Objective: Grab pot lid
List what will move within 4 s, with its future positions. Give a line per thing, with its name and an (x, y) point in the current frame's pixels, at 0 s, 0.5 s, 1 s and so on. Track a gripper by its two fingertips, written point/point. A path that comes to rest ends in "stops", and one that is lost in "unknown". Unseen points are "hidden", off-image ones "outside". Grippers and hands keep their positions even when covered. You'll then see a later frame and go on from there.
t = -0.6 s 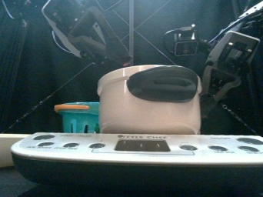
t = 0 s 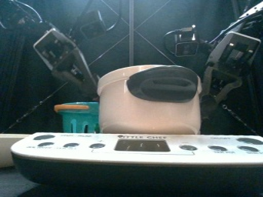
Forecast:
left gripper: (99, 103)/(106, 99) (76, 120)/(85, 117) (52, 137)/(65, 136) (17, 137)/(31, 135) (7, 136)/(12, 135) (4, 141)/(9, 140) (0, 143)/(3, 142) (6, 141)/(11, 139) (10, 139)/(17, 137)

